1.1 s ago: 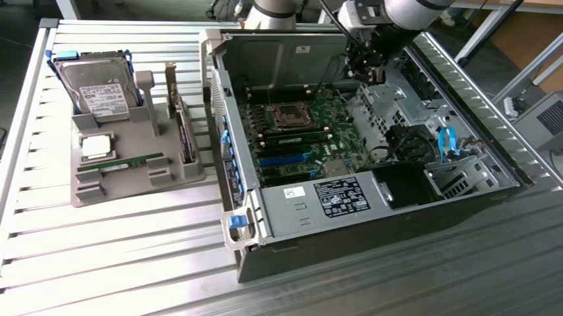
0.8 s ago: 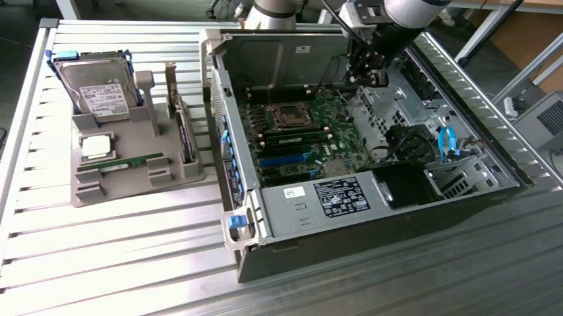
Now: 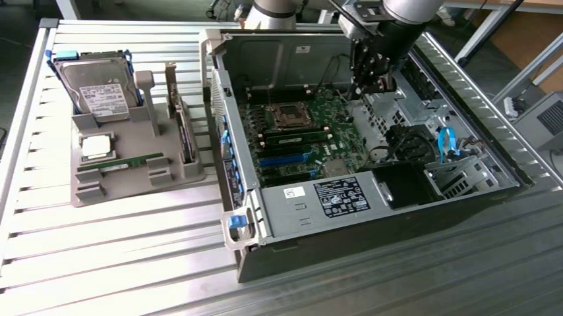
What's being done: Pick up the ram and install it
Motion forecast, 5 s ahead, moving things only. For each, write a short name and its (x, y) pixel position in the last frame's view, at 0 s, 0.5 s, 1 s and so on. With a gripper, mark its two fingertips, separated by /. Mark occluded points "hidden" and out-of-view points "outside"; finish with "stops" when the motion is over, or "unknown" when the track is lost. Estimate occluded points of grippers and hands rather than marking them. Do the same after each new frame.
black robot gripper: (347, 98)/(351, 99) (344, 103)/(348, 104) (341, 108)/(345, 108) (338, 112)/(342, 113) (335, 117)/(338, 118) (333, 122)/(336, 123) (330, 127)/(333, 128) (327, 131)/(331, 132) (327, 133)/(331, 134) (319, 133)/(323, 134) (306, 133)/(309, 134)

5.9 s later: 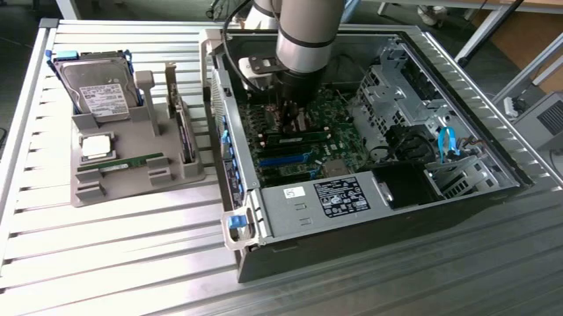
black robot gripper: (281, 133)/(285, 133) (280, 135)/(283, 135) (285, 133)/(289, 133) (296, 128)/(300, 128) (308, 123)/(311, 124) (319, 119)/(322, 119) (329, 113)/(333, 114) (339, 104)/(342, 105) (351, 95)/(355, 95) (359, 89)/(362, 90) (359, 89)/(362, 90)

